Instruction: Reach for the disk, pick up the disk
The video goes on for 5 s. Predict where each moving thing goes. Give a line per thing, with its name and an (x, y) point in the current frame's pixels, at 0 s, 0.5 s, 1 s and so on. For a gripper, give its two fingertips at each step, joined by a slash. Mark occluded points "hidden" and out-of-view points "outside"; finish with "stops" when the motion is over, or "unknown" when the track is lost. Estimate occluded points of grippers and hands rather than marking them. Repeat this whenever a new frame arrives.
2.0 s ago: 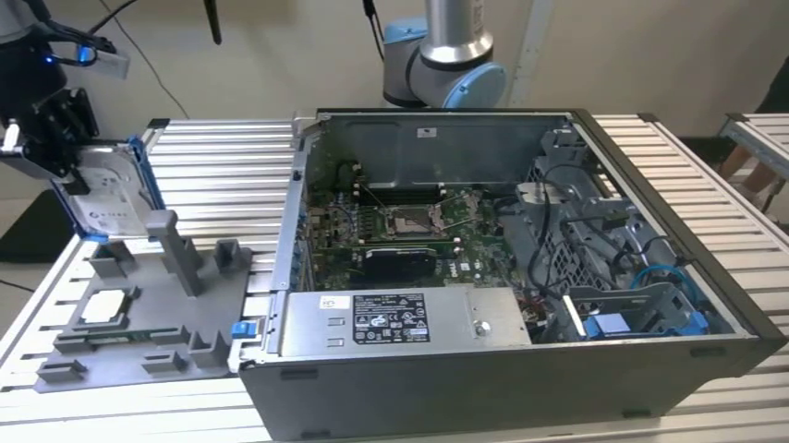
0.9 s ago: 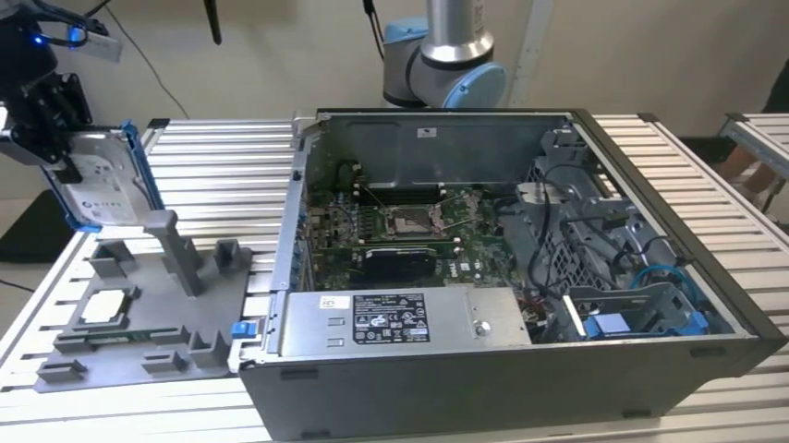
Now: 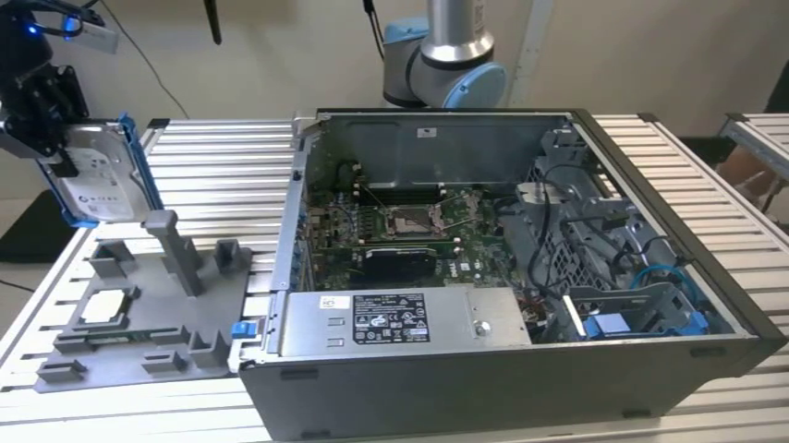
hard disk in blue caddy: (99, 172) (97, 170) (96, 167) (94, 164) (93, 161) (92, 158) (91, 157) (89, 153) (87, 149) (83, 143) (76, 130)
gripper: (83, 183)/(83, 183) (82, 180)/(82, 180) (80, 178)/(80, 178) (79, 175)/(79, 175) (77, 173)/(77, 173) (76, 171)/(76, 171) (75, 168)/(75, 168) (73, 165)/(73, 165) (70, 159)/(70, 159) (67, 153)/(67, 153) (60, 142)/(60, 142)

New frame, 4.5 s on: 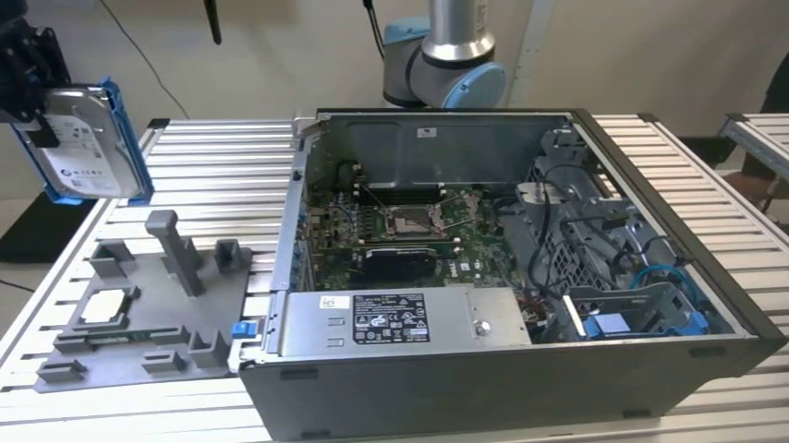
hard disk in blue caddy: (83, 143) (76, 130) (69, 118) (62, 105) (58, 95) (53, 85) (48, 72) (42, 57) (37, 47) (36, 41) (38, 41)
gripper: (67, 153)/(67, 153) (60, 142)/(60, 142) (53, 129)/(53, 129) (46, 118)/(46, 118) (40, 106)/(40, 106) (35, 97)/(35, 97) (32, 86)/(32, 86) (24, 70)/(24, 70) (14, 53)/(14, 53) (14, 52)/(14, 52) (22, 52)/(22, 52)

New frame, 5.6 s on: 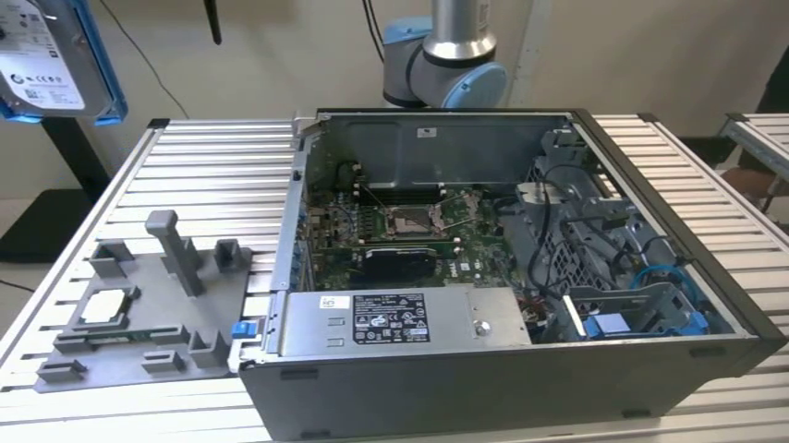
hard disk in blue caddy: (42, 39) (41, 28) (36, 16) (32, 7) (30, 4) (30, 4) (30, 4) (31, 4) (43, 4) (58, 4) (72, 4)
gripper: (22, 49)/(22, 49) (20, 39)/(20, 39) (19, 29)/(19, 29) (11, 14)/(11, 14) (10, 12)/(10, 12) (10, 12)/(10, 12) (10, 12)/(10, 12) (11, 12)/(11, 12) (21, 12)/(21, 12) (40, 12)/(40, 12) (60, 12)/(60, 12)

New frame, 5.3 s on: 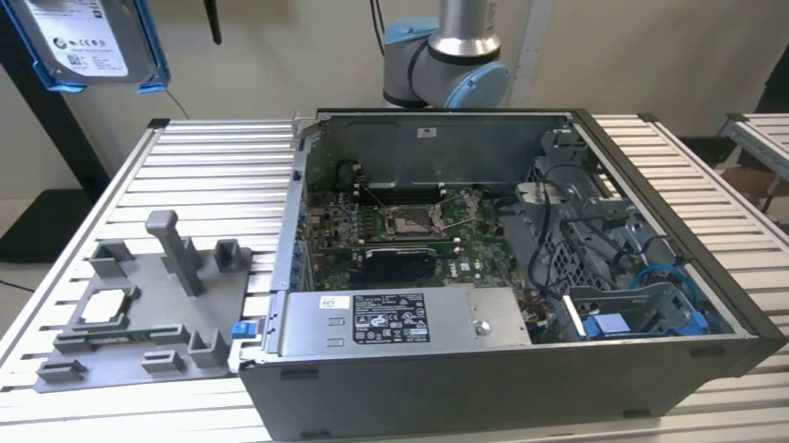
hard disk in blue caddy: (81, 4) (98, 4) (113, 4) (128, 4) (147, 4) (164, 4) (181, 3) (197, 3) (214, 3) (230, 2) (247, 2)
gripper: (72, 12)/(72, 12) (90, 12)/(90, 12) (108, 12)/(108, 12) (126, 12)/(126, 12) (144, 12)/(144, 12) (161, 12)/(161, 12) (180, 12)/(180, 12) (199, 11)/(199, 11) (217, 11)/(217, 11) (236, 11)/(236, 11) (254, 11)/(254, 11)

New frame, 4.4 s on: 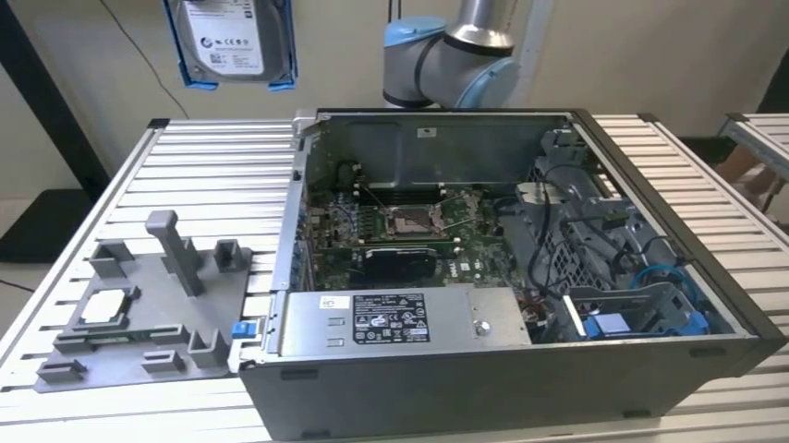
hard disk in blue caddy: (227, 2) (244, 2) (263, 2) (276, 2) (290, 2) (306, 2) (328, 2) (354, 2) (370, 2) (383, 2) (392, 2)
gripper: (232, 11)/(232, 11) (251, 11)/(251, 11) (268, 11)/(268, 11) (283, 11)/(283, 11) (296, 11)/(296, 11) (312, 11)/(312, 11) (335, 11)/(335, 11) (360, 11)/(360, 11) (377, 11)/(377, 11) (390, 11)/(390, 11) (399, 11)/(399, 11)

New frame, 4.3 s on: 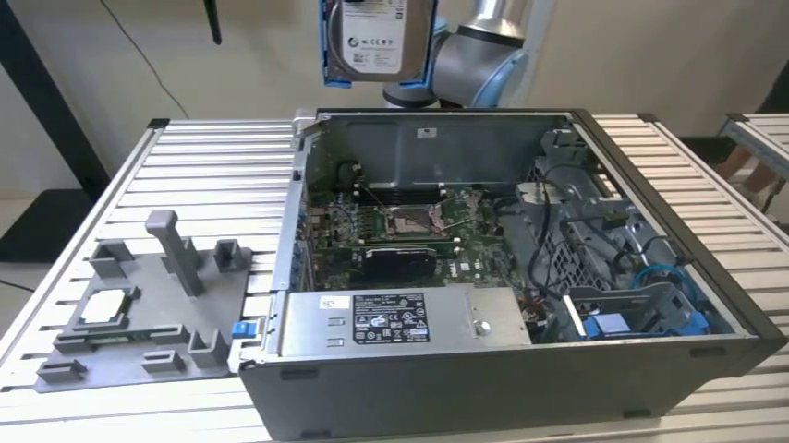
hard disk in blue caddy: (380, 2) (389, 2) (398, 2) (409, 2) (422, 2) (434, 2) (447, 2) (461, 2) (479, 2) (497, 2) (508, 2)
gripper: (385, 11)/(385, 11) (395, 11)/(395, 11) (404, 11)/(404, 11) (413, 11)/(413, 11) (424, 11)/(424, 11) (439, 11)/(439, 11) (450, 11)/(450, 11) (463, 11)/(463, 11) (479, 10)/(479, 10) (500, 10)/(500, 10) (518, 10)/(518, 10)

